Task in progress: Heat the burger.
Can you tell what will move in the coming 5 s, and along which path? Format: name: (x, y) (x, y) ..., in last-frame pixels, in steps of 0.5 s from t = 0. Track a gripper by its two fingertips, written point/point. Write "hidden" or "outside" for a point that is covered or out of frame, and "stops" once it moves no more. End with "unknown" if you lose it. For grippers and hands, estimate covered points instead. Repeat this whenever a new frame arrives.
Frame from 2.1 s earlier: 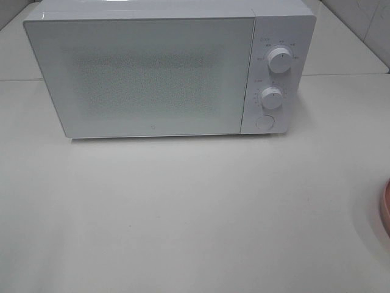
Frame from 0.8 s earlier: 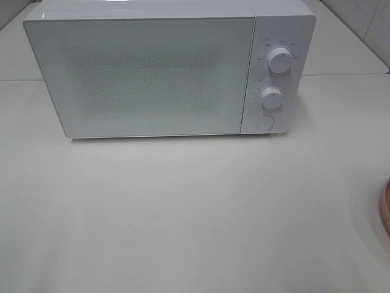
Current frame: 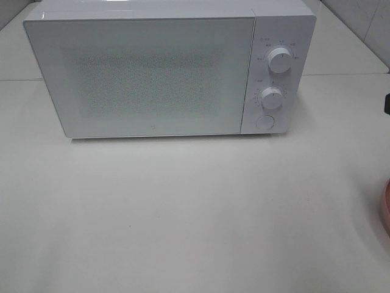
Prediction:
black robot gripper: (385, 110)/(386, 99) (358, 118)/(359, 107) (325, 111)/(326, 101) (285, 115)/(286, 106) (292, 93)/(293, 87) (304, 95)/(303, 91) (313, 127)/(311, 123) (303, 145)/(301, 140) (291, 150)/(290, 144) (284, 140)/(284, 135) (277, 131)/(277, 126)

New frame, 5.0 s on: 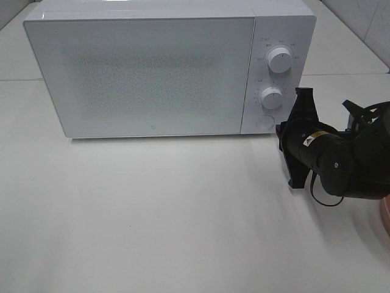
white microwave door: (145, 77) (145, 77) (145, 77) (144, 82) (142, 91) (139, 100) (116, 127) (101, 138) stops
black robot gripper: (277, 131)/(277, 126) (272, 130)/(272, 125) (267, 128)/(267, 124) (263, 126)/(263, 122) (261, 126)/(260, 121) (259, 125)/(258, 120) (258, 125)/(258, 120) (258, 125)/(258, 120) (266, 116)/(265, 112) (279, 121)/(278, 117) (284, 137)/(284, 131)

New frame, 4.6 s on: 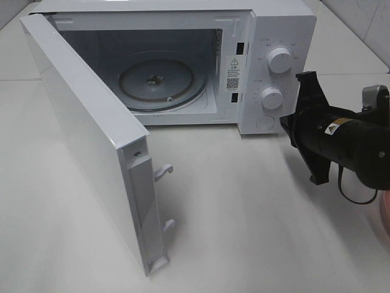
black robot gripper: (282, 123)/(280, 118) (285, 141)/(285, 134) (289, 159)/(289, 150) (302, 173)/(301, 164) (323, 185)/(317, 175) (342, 203)/(336, 192) (362, 221)/(355, 210) (381, 240)/(373, 229) (382, 247)/(375, 235) (379, 250)/(373, 239) (379, 248)/(375, 237)

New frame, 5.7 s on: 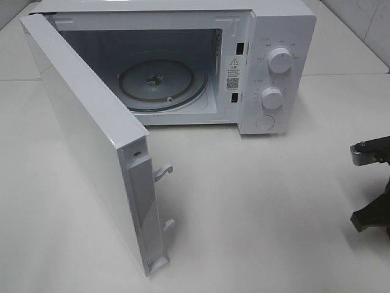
pink plate: hidden hidden hidden hidden hidden hidden (381, 162) (372, 167) (350, 164) (309, 161) (267, 157)
burger: hidden hidden hidden hidden hidden hidden (389, 131) (377, 139) (337, 138) (290, 138) (242, 137)
black robot gripper: (389, 235)/(386, 223) (389, 235)/(385, 222) (389, 227)/(386, 212) (389, 204)/(389, 191) (389, 202)/(389, 188) (389, 199)/(389, 185) (385, 197)/(383, 183) (373, 199)/(370, 186) (356, 189)/(356, 175) (326, 180)/(327, 165) (296, 171)/(297, 156)

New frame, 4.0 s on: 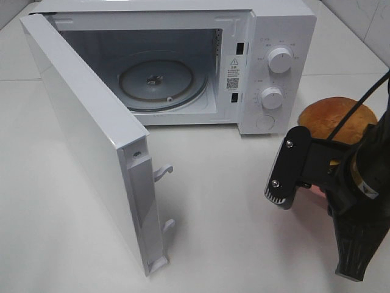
pink plate: (350, 164) (309, 161) (267, 157) (231, 155) (211, 146) (204, 126) (194, 116) (184, 109) (172, 100) (161, 92) (155, 91)
burger: (337, 138) (290, 138) (242, 137) (203, 138) (185, 130) (180, 107) (171, 98) (162, 92) (151, 85) (140, 79) (132, 78)
black robot gripper: (356, 189)/(356, 175) (326, 180)/(327, 165) (296, 171)/(297, 156) (272, 165)/(273, 149) (261, 155)/(262, 139) (257, 137)/(260, 122) (243, 128)/(247, 114) (228, 121)/(231, 107) (211, 111)/(214, 99) (194, 103)/(197, 90) (180, 100)/(183, 88)

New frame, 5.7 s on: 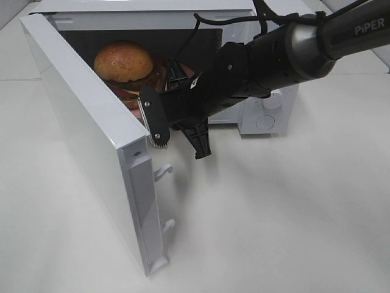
pink plate: (149, 87) (149, 78) (157, 77) (165, 77) stops
burger: (126, 75) (128, 64) (141, 62) (149, 62) stops
black robot gripper: (165, 95)/(168, 83) (163, 84)/(166, 72) (173, 82)/(176, 69) (181, 86)/(184, 64) (181, 99)/(184, 53) (187, 110)/(194, 46) (196, 121)/(210, 42) (205, 119)/(224, 52) (241, 149)/(249, 130) (303, 149)/(306, 132) (361, 146)/(356, 134)

